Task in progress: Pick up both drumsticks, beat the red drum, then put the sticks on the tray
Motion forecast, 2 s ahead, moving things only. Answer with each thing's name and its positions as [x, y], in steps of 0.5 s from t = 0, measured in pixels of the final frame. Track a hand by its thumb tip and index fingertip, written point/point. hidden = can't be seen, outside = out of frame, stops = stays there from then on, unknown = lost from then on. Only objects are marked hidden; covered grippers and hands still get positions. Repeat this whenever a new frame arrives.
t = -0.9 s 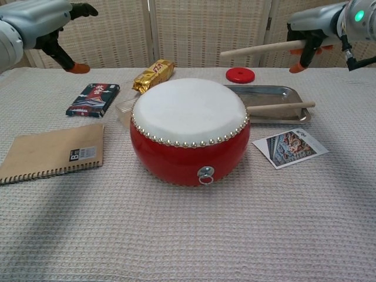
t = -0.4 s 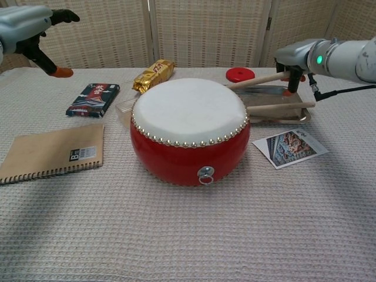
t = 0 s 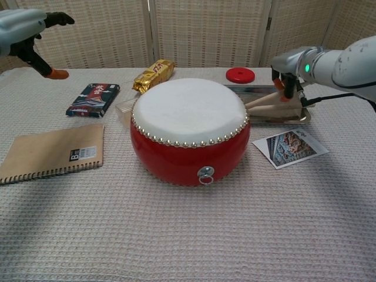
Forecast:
wooden drumstick: [266, 99] [270, 97] [270, 110] stops
left robot hand: [68, 75]/[73, 22] [68, 73]/[74, 19] [64, 71]/[69, 17] [34, 68]/[35, 14] outside
right robot hand: [283, 100]/[280, 90] [292, 94]/[280, 76] [300, 99]/[279, 60] [300, 82]/[281, 39] outside

